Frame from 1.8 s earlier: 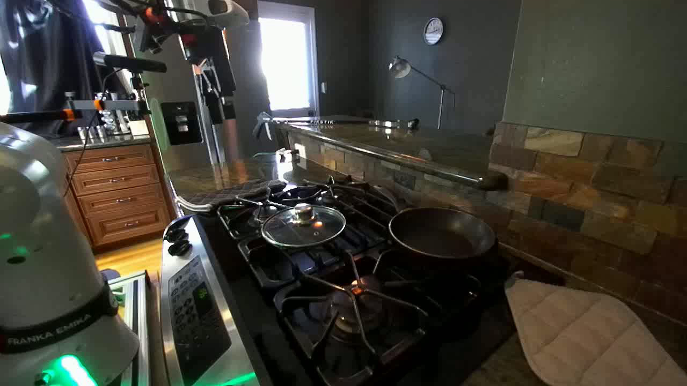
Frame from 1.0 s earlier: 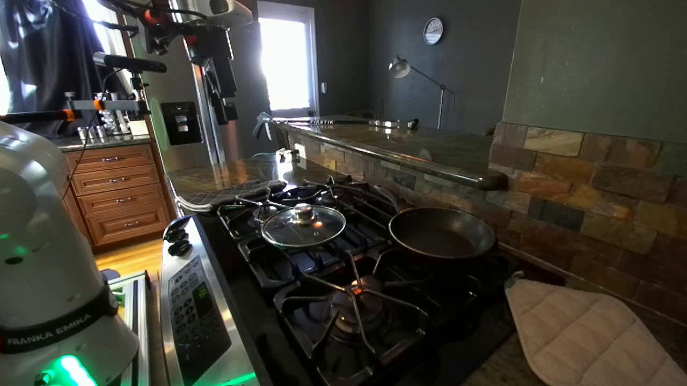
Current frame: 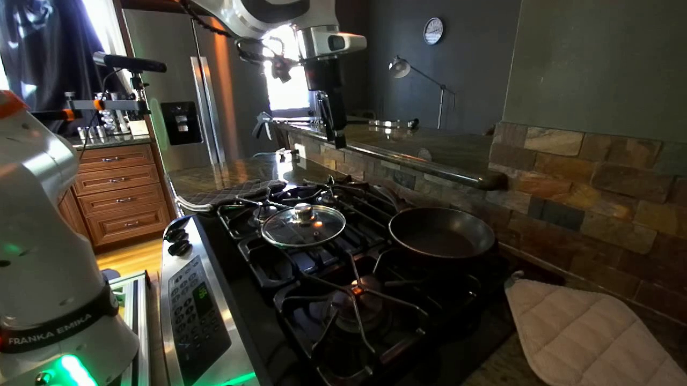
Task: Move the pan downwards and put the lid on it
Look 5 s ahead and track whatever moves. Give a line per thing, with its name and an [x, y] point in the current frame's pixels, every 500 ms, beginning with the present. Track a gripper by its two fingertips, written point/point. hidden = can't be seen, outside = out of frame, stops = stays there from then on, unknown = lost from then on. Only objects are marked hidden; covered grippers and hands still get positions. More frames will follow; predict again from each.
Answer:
gripper: [343, 148]/[334, 141] [352, 150]/[342, 143] [372, 137]/[352, 132] [380, 143]/[349, 141] [378, 155]/[342, 157] [377, 164]/[341, 166] [378, 164]/[343, 165] [388, 167]/[351, 168] [399, 179]/[363, 181] [410, 189]/[374, 192] [415, 197]/[379, 200]

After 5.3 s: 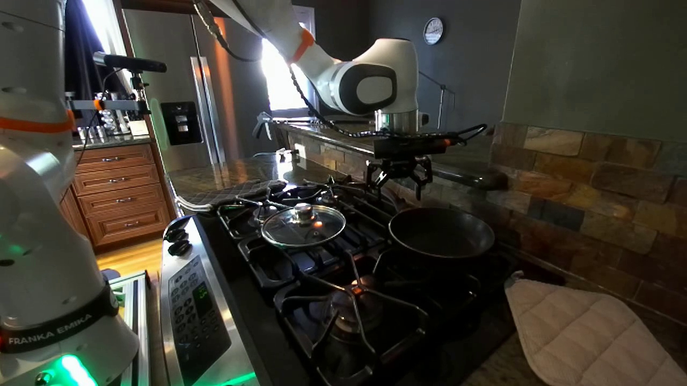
black frying pan: [440, 232] [440, 232] [439, 232] [438, 232] [438, 232] [438, 232] [439, 232] [439, 233] [439, 236] [431, 240] [417, 244]
gripper: [417, 199]/[382, 203] [417, 203]/[384, 206] [410, 206]/[391, 208] [416, 204]/[387, 207] [422, 205]/[388, 210] [415, 213]/[396, 216] [414, 214]/[397, 217] [416, 213]/[399, 215] [419, 215]/[401, 216] [423, 217]/[404, 218] [416, 218]/[397, 218]

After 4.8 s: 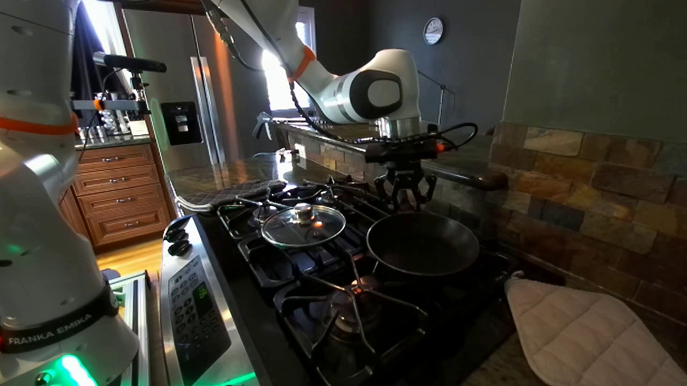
black frying pan: [422, 242] [410, 248] [398, 253] [387, 259] [380, 265] [375, 268] [370, 271] [368, 274] stops
gripper: [419, 218]/[400, 218] [410, 218]/[391, 217] [403, 221]/[384, 220] [397, 227]/[378, 225] [393, 231]/[373, 229] [389, 234]/[370, 232] [386, 236]/[366, 234] [385, 239]/[365, 236] [393, 235]/[359, 232] [398, 228]/[360, 224] [395, 194]/[359, 193]

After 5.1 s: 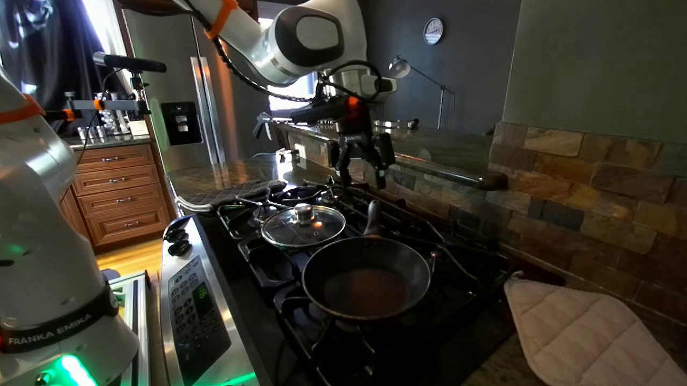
gripper: [382, 188]/[349, 187] [344, 179]/[317, 177] [340, 179]/[314, 176] [323, 191]/[296, 183] [313, 197]/[287, 189] [314, 197]/[290, 190] [310, 204]/[287, 195] [313, 210]/[291, 201] [313, 216]/[292, 208] [311, 218]/[298, 213] [317, 216]/[296, 209]

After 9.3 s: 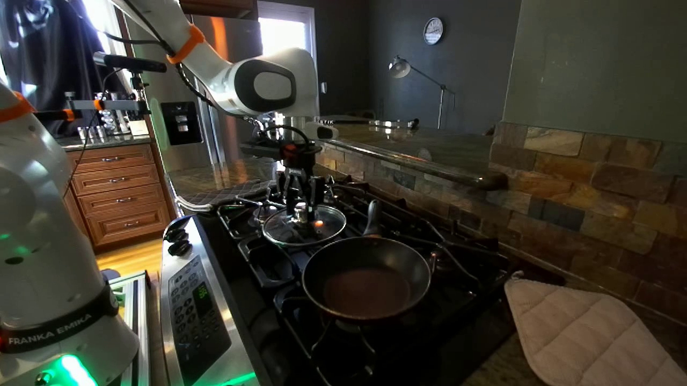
glass lid with metal knob: [305, 224] [307, 223] [309, 222] [310, 221] [310, 221] [312, 220] [316, 219] stops
gripper: [311, 220]/[292, 214] [311, 216]/[295, 211] [307, 216]/[298, 213] [315, 214]/[292, 207] [318, 211]/[293, 205] [318, 212]/[298, 208] [312, 213]/[306, 211] [314, 213]/[307, 211] [329, 205]/[307, 201] [332, 204]/[307, 200] [328, 208]/[315, 205]

